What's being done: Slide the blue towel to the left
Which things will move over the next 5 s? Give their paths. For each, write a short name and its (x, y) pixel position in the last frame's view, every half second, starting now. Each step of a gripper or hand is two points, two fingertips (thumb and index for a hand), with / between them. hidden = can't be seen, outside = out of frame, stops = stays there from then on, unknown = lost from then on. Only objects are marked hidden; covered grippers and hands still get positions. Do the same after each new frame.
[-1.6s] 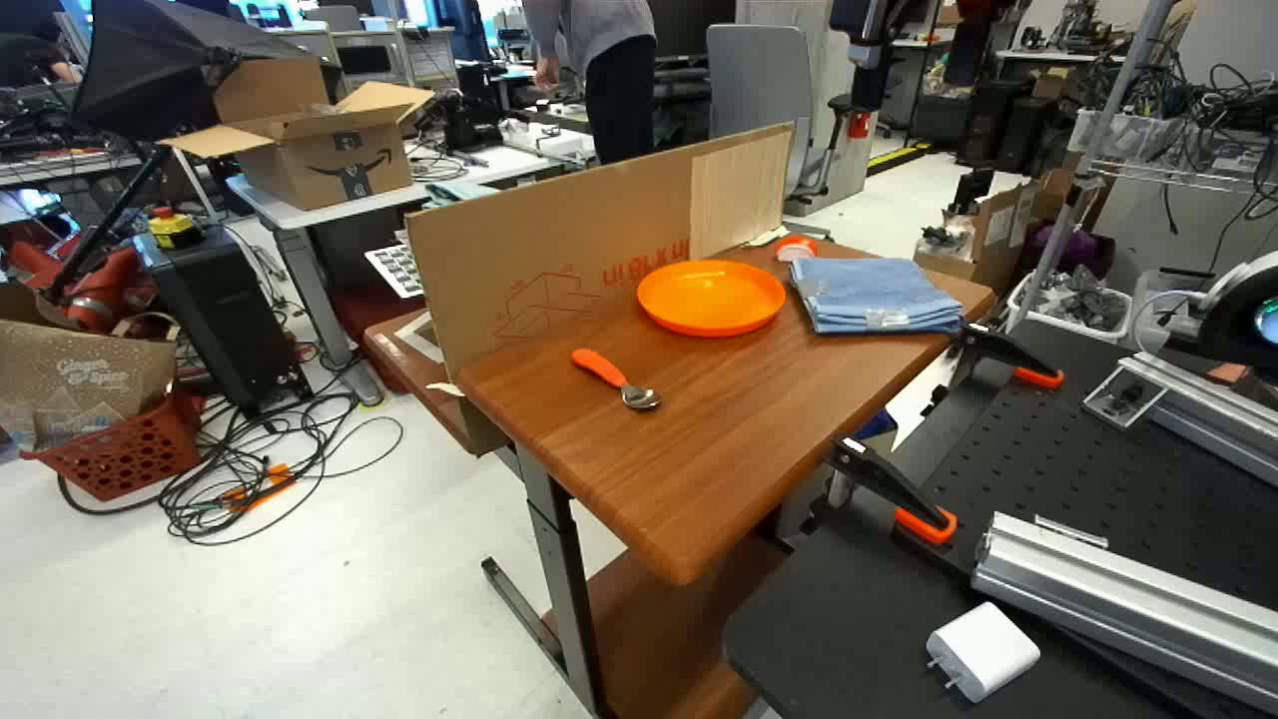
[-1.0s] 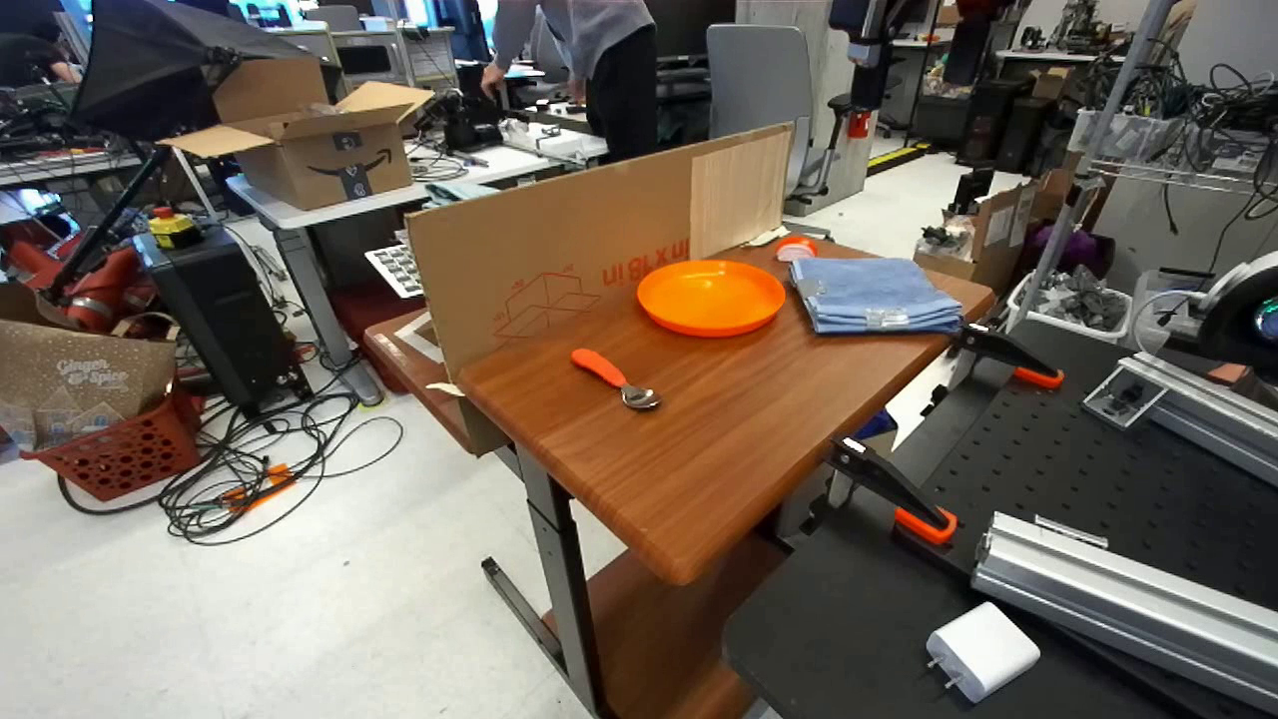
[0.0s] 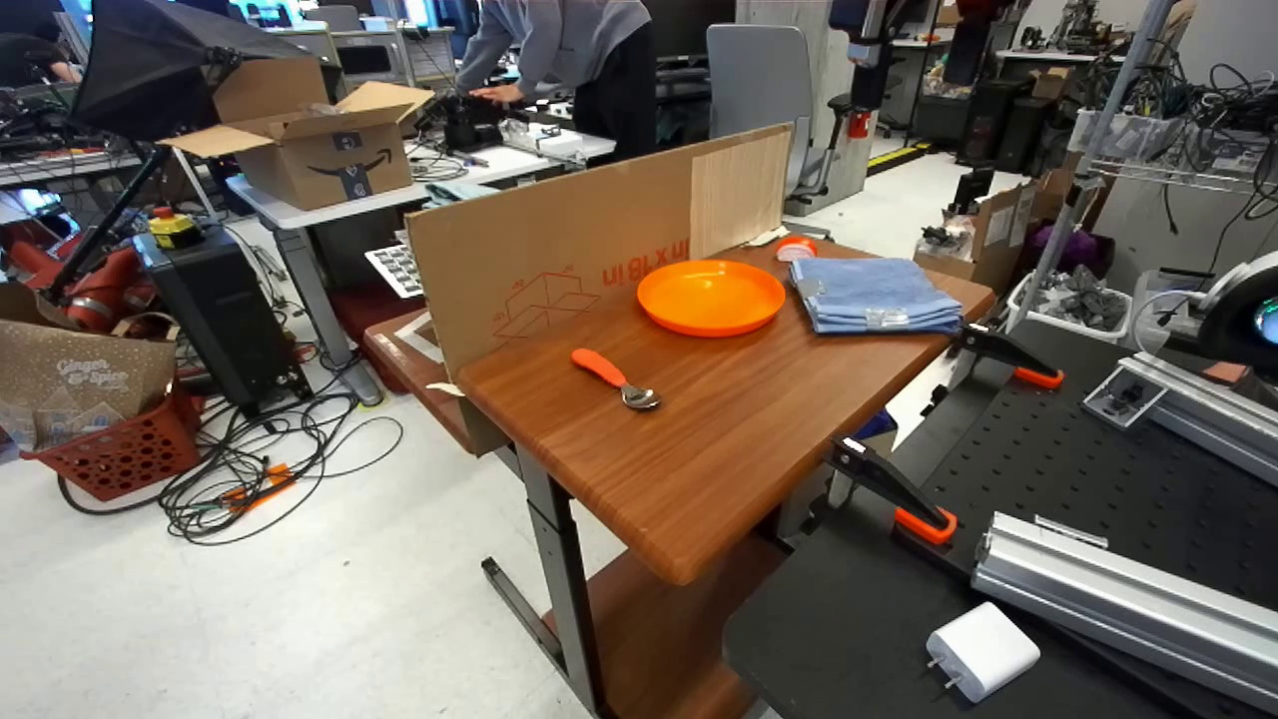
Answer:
human hand: outside outside outside outside outside outside outside outside (1272, 84)/(1260, 96) (1265, 105)/(1240, 121) (1227, 143)/(1198, 159)
gripper: (958, 78)/(873, 101) (958, 78)/(873, 101) (958, 78)/(873, 101) (958, 78)/(873, 101) (958, 78)/(873, 101) (958, 78)/(873, 101) (958, 78)/(873, 101) (958, 79)/(874, 102) (971, 100)/(899, 124) (1003, 143)/(953, 169) (1033, 144)/(997, 165)

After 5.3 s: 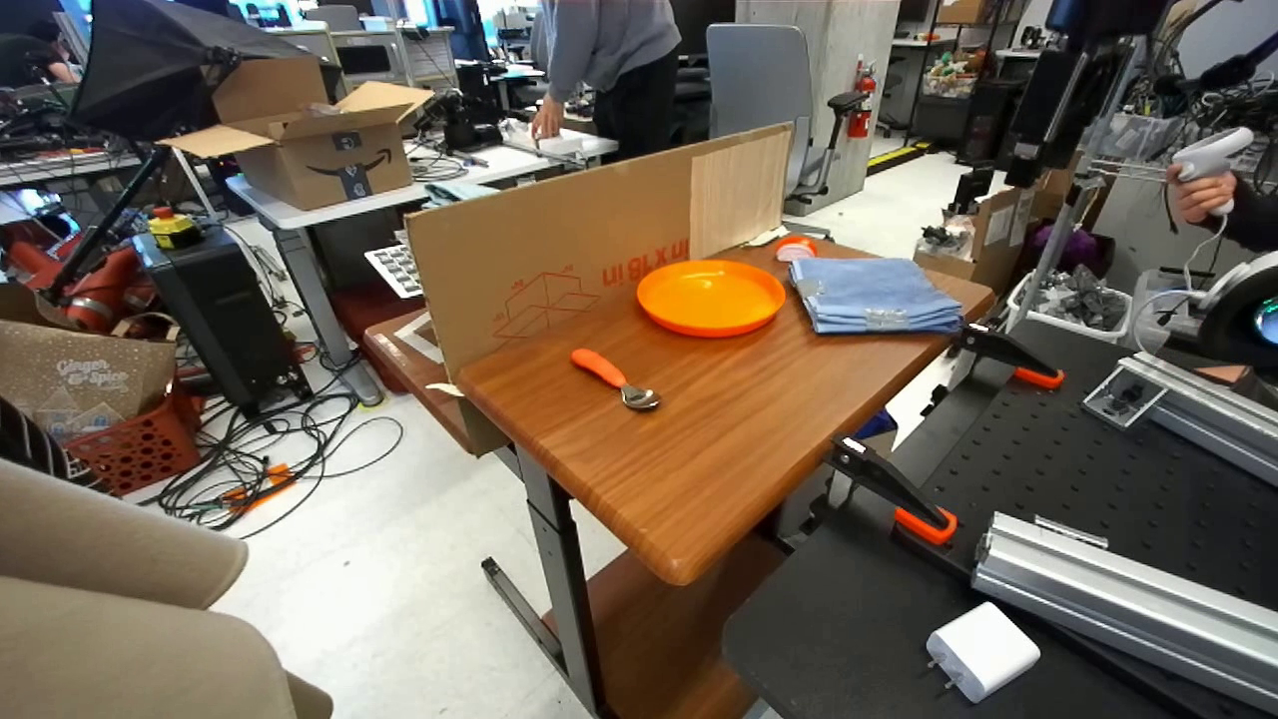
human hand: (1198, 156)/(1168, 174) (1226, 161)/(1191, 177) outside (1181, 175)/(1140, 195) (1120, 142)/(1088, 164) outside (1263, 109)/(1230, 124) (1242, 138)/(1192, 160) (1244, 171)/(1192, 191) (1246, 203)/(1192, 221) (1245, 214)/(1195, 233)
gripper: (1056, 166)/(1023, 184) (1048, 171)/(1011, 187) (1048, 171)/(1010, 187) (1048, 171)/(1010, 187) (1048, 171)/(1010, 187) (1048, 171)/(1010, 187) (1045, 169)/(1007, 185) (1007, 161)/(967, 175) (972, 190)/(931, 204) (960, 225)/(918, 240) (929, 248)/(886, 264)

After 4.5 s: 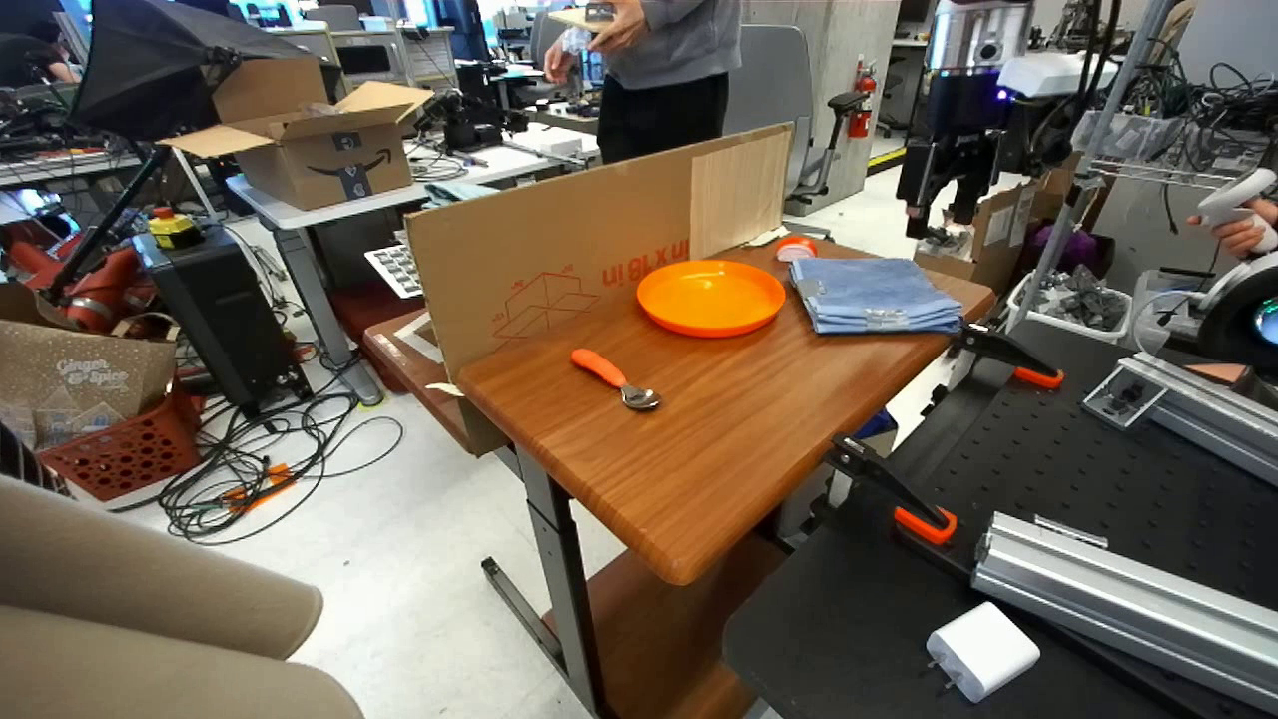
blue towel: (875, 294) (874, 294) (873, 295) (872, 296) (863, 304) (853, 319) (841, 333) (826, 347) (815, 359) (810, 368) (809, 372)
orange plate: (711, 298) (711, 298) (711, 298) (711, 298) (711, 298) (692, 303) (667, 310) (646, 320) (632, 326) stops
spoon with orange handle: (615, 379) (615, 379) (615, 379) (615, 379) (615, 379) (615, 379) (614, 380) (609, 381) (594, 386) (581, 389) (577, 389)
human hand: (1246, 202)/(1192, 220) (1245, 213)/(1195, 233) (1245, 225)/(1198, 246) (1244, 236)/(1200, 258) (1246, 232)/(1202, 254) (1250, 228)/(1204, 250) (1244, 215)/(1196, 242) (1244, 205)/(1198, 234) (1247, 186)/(1201, 216) (1247, 156)/(1199, 182) (1241, 131)/(1194, 154)
gripper: (962, 224)/(919, 238) (931, 246)/(888, 262) (916, 272)/(873, 290) (908, 283)/(865, 305) (897, 290)/(855, 316) (885, 306)/(846, 337) (871, 322)/(834, 357) (853, 331)/(817, 371) (843, 342)/(808, 384) (839, 346)/(805, 389) (838, 322)/(802, 364)

